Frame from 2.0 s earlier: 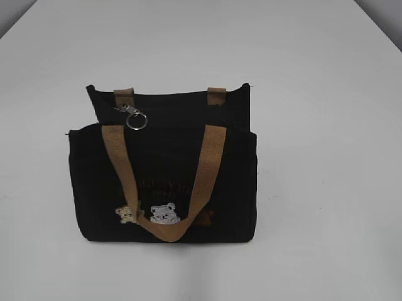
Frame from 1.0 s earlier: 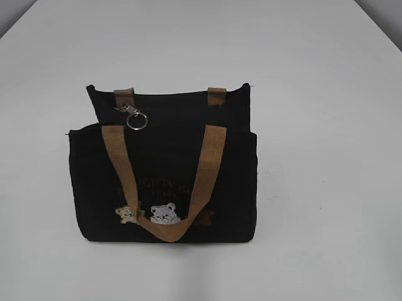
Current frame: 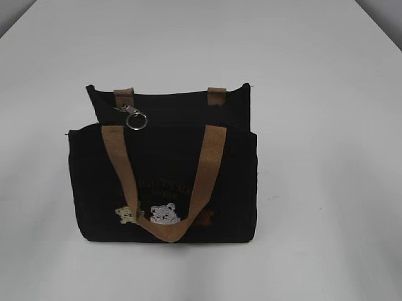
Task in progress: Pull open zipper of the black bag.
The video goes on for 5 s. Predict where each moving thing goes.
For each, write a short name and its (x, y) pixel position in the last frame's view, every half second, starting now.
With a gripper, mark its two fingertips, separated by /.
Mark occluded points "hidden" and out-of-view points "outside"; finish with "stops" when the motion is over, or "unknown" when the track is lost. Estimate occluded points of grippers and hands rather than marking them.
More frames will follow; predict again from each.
robot's left gripper: outside (90, 103)/(112, 86) (111, 113)/(122, 106) (117, 105)/(117, 105) (112, 97)/(112, 97) stops
robot's right gripper: outside (364, 125)/(395, 108) (356, 115)/(386, 98) (315, 90)/(341, 71) (178, 103)/(193, 76) (137, 134)/(144, 109) (139, 123)/(142, 110) (140, 102)/(140, 102) (139, 113)/(143, 100) (138, 117)/(143, 101) (139, 123)/(143, 110)

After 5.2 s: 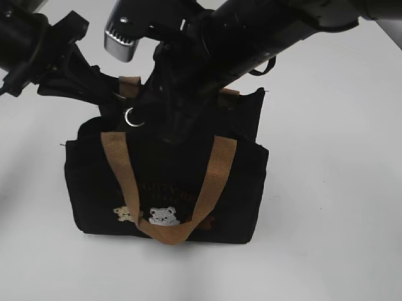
metal zipper pull with ring: (136, 116) (136, 115) (137, 114) (136, 114) (136, 115) (136, 115) (139, 109) (172, 103) (235, 104) (274, 108) hidden
robot's left gripper: (112, 99)/(112, 99) (113, 98)/(113, 98) (110, 101)/(110, 101) (110, 101)/(110, 101) (110, 101)/(110, 101) (110, 102)/(110, 102) (110, 102)/(110, 102) (107, 103)/(107, 103) (105, 104)/(105, 104) (103, 105)/(103, 105) (79, 98)/(93, 93)
robot's right gripper: (139, 114)/(141, 104) (142, 113)/(142, 113) (190, 98)/(190, 98) (133, 120)/(136, 103) (132, 125)/(137, 100) (133, 126)/(136, 111) (135, 112)/(135, 111) (174, 106)/(174, 105) (243, 112)/(244, 112) (280, 120)/(280, 120) (272, 127)/(297, 115)

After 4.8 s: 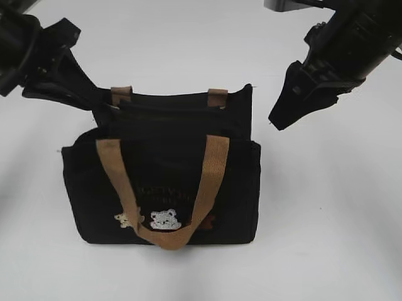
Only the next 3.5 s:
robot's left gripper: (99, 105)/(102, 104) outside/(18, 95) outside outside stops
robot's right gripper: (276, 124)/(287, 116) (305, 177)/(335, 160) outside outside stops

